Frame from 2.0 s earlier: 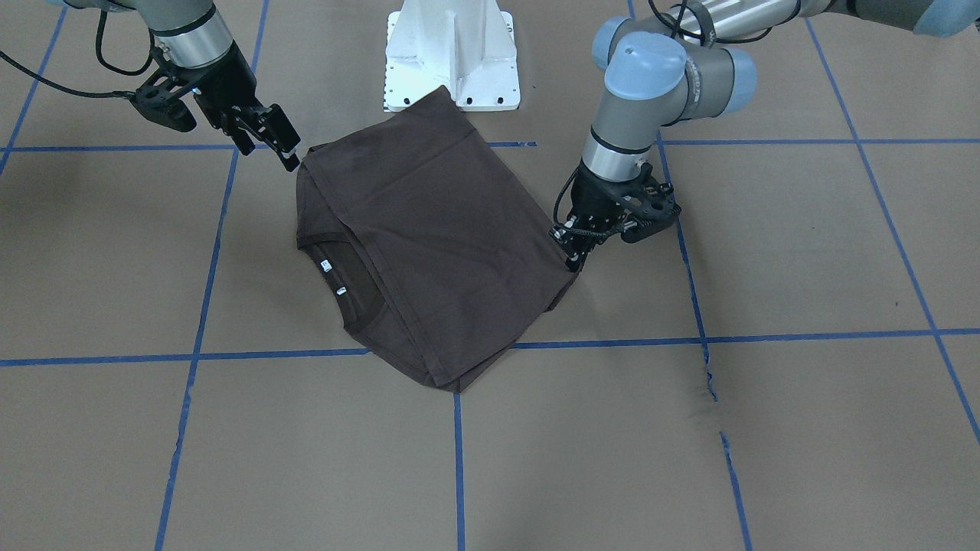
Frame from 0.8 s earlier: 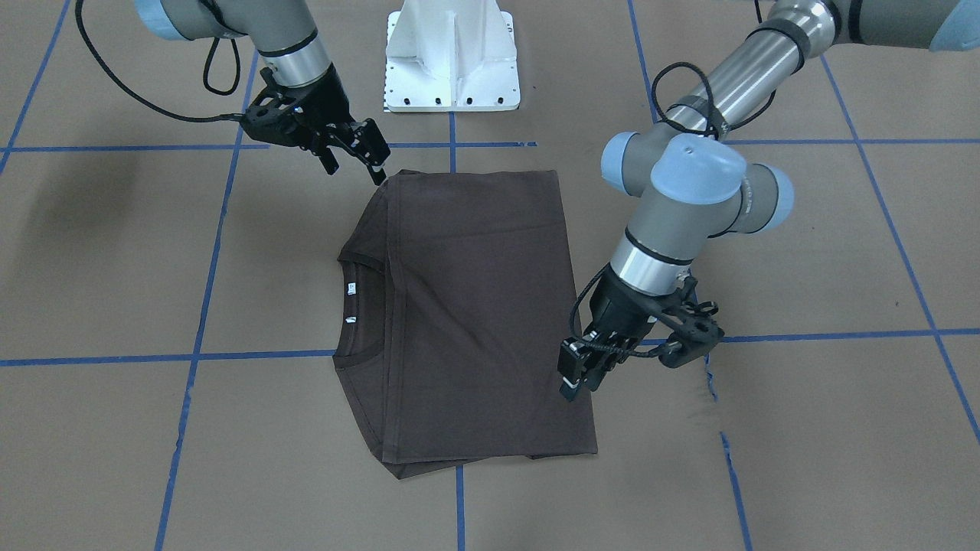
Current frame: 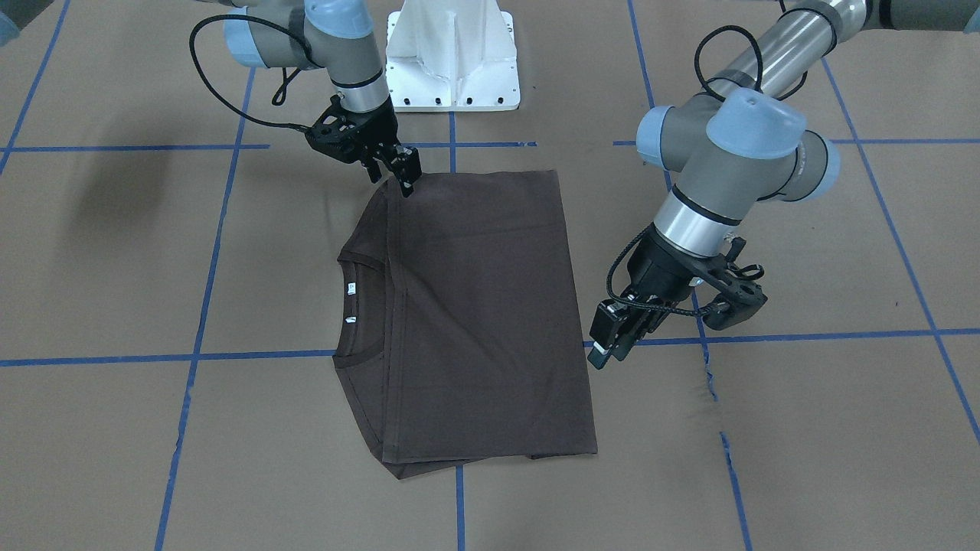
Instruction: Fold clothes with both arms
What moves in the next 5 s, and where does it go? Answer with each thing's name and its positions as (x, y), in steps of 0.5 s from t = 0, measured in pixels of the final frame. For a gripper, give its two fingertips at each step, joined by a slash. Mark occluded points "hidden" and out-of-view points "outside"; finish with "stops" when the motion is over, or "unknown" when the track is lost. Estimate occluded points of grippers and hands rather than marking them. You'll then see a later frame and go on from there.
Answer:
dark brown T-shirt: (469, 320) (469, 320) (469, 320) (469, 320) (467, 317) (461, 310) (456, 302) (451, 295) stops
robot's left gripper: (616, 358)/(596, 365) (616, 357)/(596, 365) (616, 357)/(596, 365) (616, 357)/(596, 365) (616, 357)/(596, 365) (615, 350)/(596, 358) (600, 290)/(584, 298) (540, 189)/(524, 197) (531, 147)/(514, 156) stops
robot's right gripper: (409, 196)/(376, 182) (404, 195)/(380, 184) (400, 195)/(379, 185) (398, 194)/(378, 185) (392, 189)/(385, 186) (391, 178)/(391, 178) (377, 171)/(377, 171) (367, 156)/(367, 156) stops

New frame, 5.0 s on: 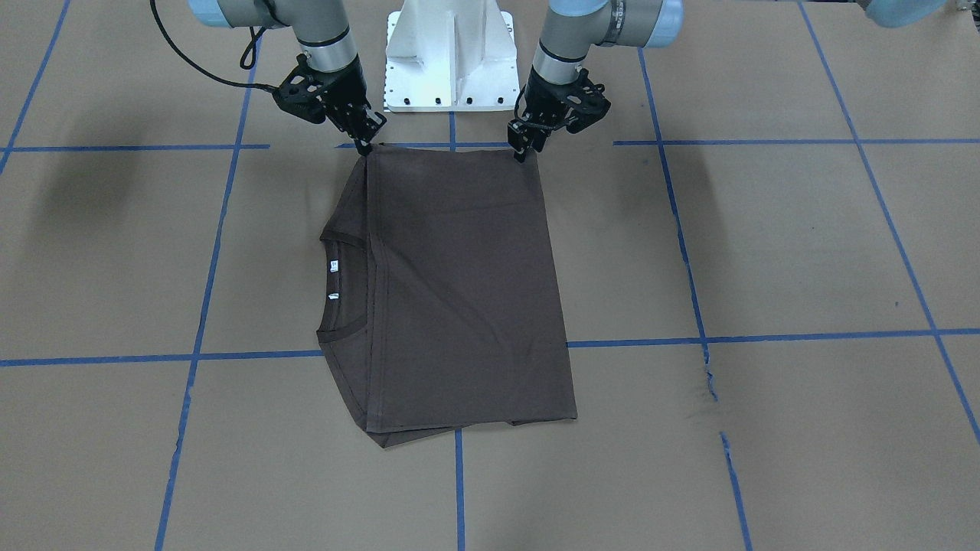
dark brown T-shirt: (449, 292) (444, 283) (440, 274) (436, 268) (435, 275) (434, 283) (434, 292) (434, 301) (435, 310) stops
robot's left gripper: (534, 151)/(518, 161) (535, 154)/(520, 163) (527, 157)/(526, 157) (513, 120)/(513, 120) (523, 127)/(523, 127) (533, 186)/(532, 186) (541, 222)/(540, 222) (537, 253)/(537, 254) (569, 338)/(565, 340) (607, 366)/(576, 380) (681, 336)/(632, 341)
robot's right gripper: (366, 155)/(366, 155) (366, 155)/(366, 155) (366, 155)/(365, 155) (352, 125)/(352, 125) (343, 138)/(342, 138) (340, 192)/(340, 192) (334, 217)/(334, 217) (332, 241)/(332, 241) (345, 356)/(338, 353) (289, 442)/(235, 423) (158, 449)/(91, 436)

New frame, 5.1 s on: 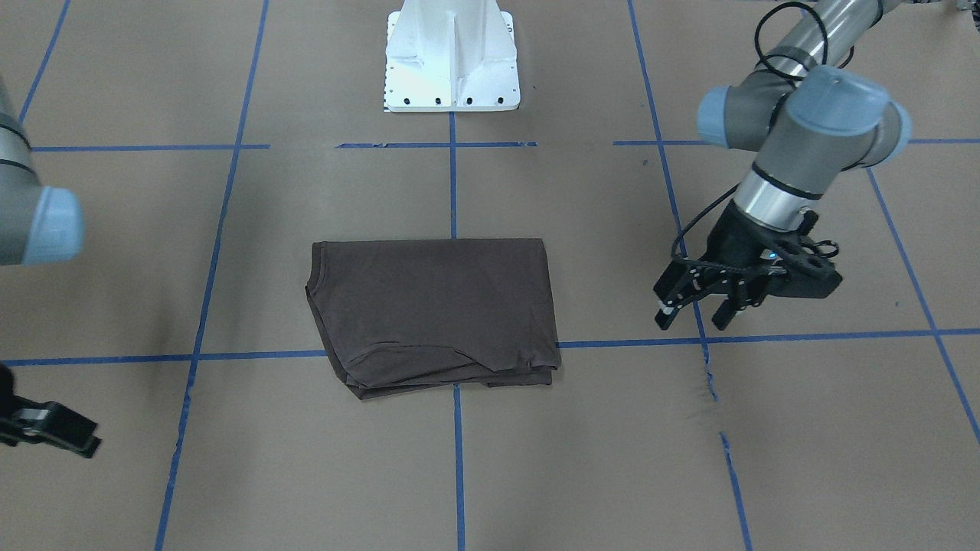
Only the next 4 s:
robot's left gripper: (711, 329)/(659, 329) (959, 306)/(888, 289) outside outside outside outside outside outside outside
robot's right gripper: (107, 450)/(38, 439) outside outside outside outside outside outside outside outside

